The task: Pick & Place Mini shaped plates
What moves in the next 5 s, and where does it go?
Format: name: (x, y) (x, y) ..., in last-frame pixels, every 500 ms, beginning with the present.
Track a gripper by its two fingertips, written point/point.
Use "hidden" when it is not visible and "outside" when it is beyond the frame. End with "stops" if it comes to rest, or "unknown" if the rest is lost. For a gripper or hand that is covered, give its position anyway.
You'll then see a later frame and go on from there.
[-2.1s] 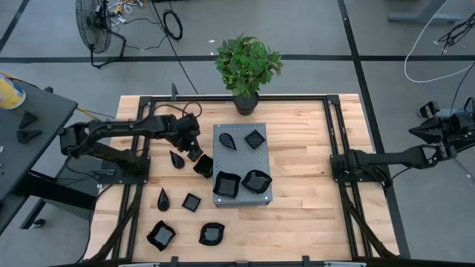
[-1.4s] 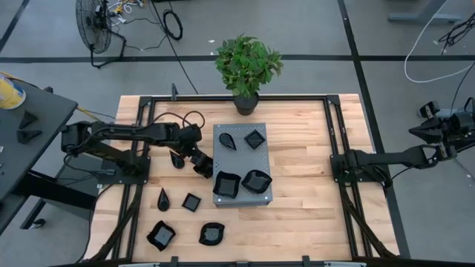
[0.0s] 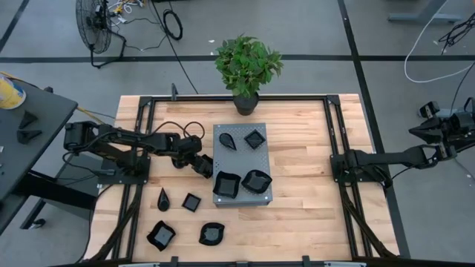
black wavy square plate: (204, 166) (204, 166) (204, 167) (203, 164) (198, 158) (203, 164) (211, 173) (218, 178) (224, 179) stops
robot's left gripper: (199, 163)/(204, 166) (200, 164)/(203, 165) (201, 164)/(202, 164) (200, 160)/(200, 160) (192, 153)/(192, 153) (195, 149)/(195, 149) (204, 163)/(204, 163) (210, 173)/(210, 173) (214, 177)/(214, 177) stops

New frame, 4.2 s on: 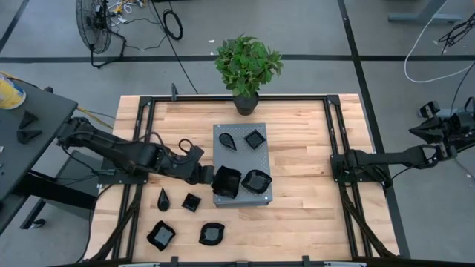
robot's left gripper: (217, 179)/(217, 179) (217, 179)/(217, 179) (217, 179)/(217, 179) (216, 179)/(219, 179) (213, 179)/(218, 180) (193, 161)/(198, 163) (184, 158)/(189, 159) (174, 161)/(179, 159) (168, 159)/(173, 157) (170, 158)/(176, 156) (171, 158)/(177, 155)

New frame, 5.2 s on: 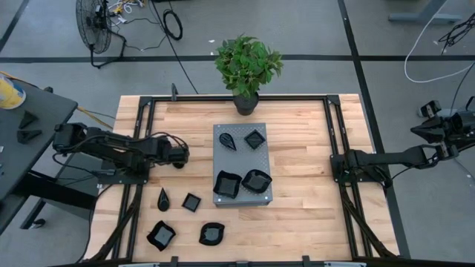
black teardrop plate: (177, 160) (177, 160) (178, 159) (180, 157) (182, 150) (188, 139) (199, 135) (213, 134) (223, 135) (226, 139) (227, 140)
robot's left gripper: (172, 158)/(178, 156) (173, 158)/(177, 156) (175, 157)/(175, 157) (176, 157)/(176, 157) (182, 146)/(182, 146) (190, 123)/(190, 123) (205, 112)/(205, 112) (225, 122)/(225, 122) (230, 137)/(229, 137) (232, 143)/(232, 143) (233, 141)/(233, 141)

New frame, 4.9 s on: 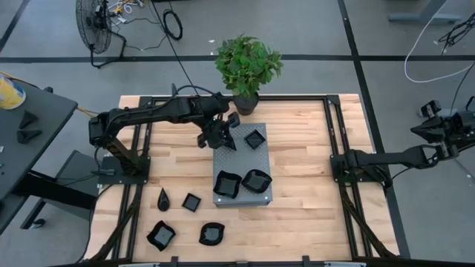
robot's left gripper: (232, 141)/(232, 141) (233, 138)/(232, 138) (233, 137)/(232, 138) (234, 138)/(231, 140) (218, 139)/(215, 142) (199, 153)/(198, 157) (187, 167)/(189, 171) (176, 181)/(180, 189) (180, 191)/(186, 196) (180, 195)/(188, 199) (186, 199)/(193, 202)

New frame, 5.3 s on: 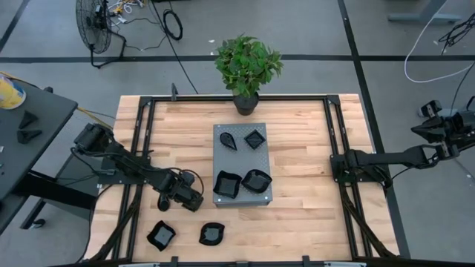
small black square plate: (191, 202) (191, 203) (192, 206) (193, 209) (194, 209) (205, 190) (215, 170) (226, 152) (238, 140) (251, 136) (254, 135)
robot's left gripper: (186, 198)/(193, 202) (188, 200)/(191, 201) (190, 202)/(192, 203) (191, 206)/(192, 206) (192, 204)/(192, 205) (184, 197)/(184, 197) (197, 173)/(197, 173) (225, 143)/(225, 143) (237, 134)/(237, 134) (250, 128)/(250, 129) (252, 127)/(252, 127)

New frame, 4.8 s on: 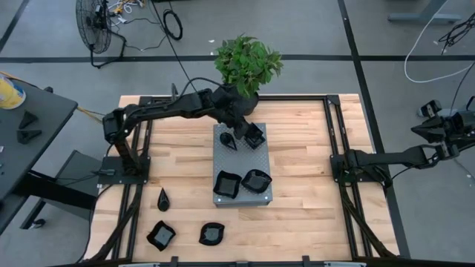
robot's left gripper: (252, 128)/(252, 128) (254, 129)/(254, 129) (254, 132)/(254, 132) (253, 132)/(254, 133) (252, 131)/(254, 133) (244, 129)/(246, 132) (219, 133)/(220, 136) (199, 155)/(201, 158) (189, 164)/(187, 167) (185, 173)/(181, 176) (173, 183)/(169, 185)

